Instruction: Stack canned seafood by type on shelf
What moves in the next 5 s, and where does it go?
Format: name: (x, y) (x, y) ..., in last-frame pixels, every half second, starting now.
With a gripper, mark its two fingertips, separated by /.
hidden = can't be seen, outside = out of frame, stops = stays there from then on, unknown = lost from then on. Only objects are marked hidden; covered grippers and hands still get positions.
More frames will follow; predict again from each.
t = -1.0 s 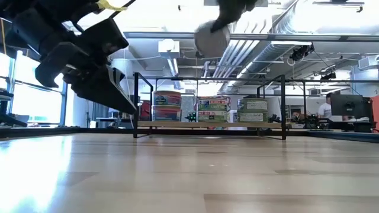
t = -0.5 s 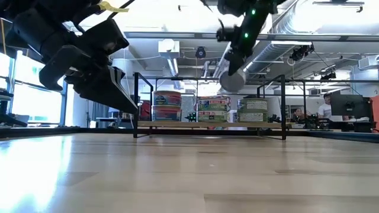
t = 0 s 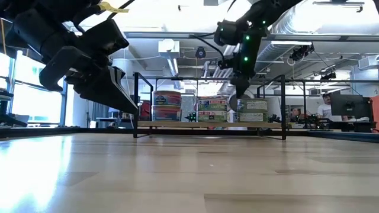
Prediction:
robot's left gripper: (134, 111)/(134, 111) (134, 111)/(134, 111) (134, 111)/(134, 111) (134, 111)/(134, 111) (134, 111)/(134, 111) (129, 110)/(129, 110) (136, 104)/(136, 104) (148, 62)/(148, 62) (112, 31)/(112, 31) (89, 36)/(89, 36) (95, 48)/(95, 48)
robot's right gripper: (238, 96)/(239, 93) (241, 99)/(242, 95) (239, 99)/(239, 97) (240, 99)/(241, 98) (240, 103)/(242, 103) (227, 55)/(227, 55) (282, 33)/(282, 33) (322, 24)/(322, 24) (322, 29)/(322, 29) (324, 34)/(324, 34) (321, 36)/(321, 36)

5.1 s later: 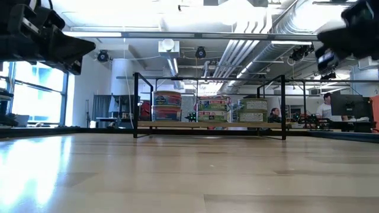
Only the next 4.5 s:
robot's right gripper: (319, 36)/(319, 36) (305, 51)/(305, 51) stops

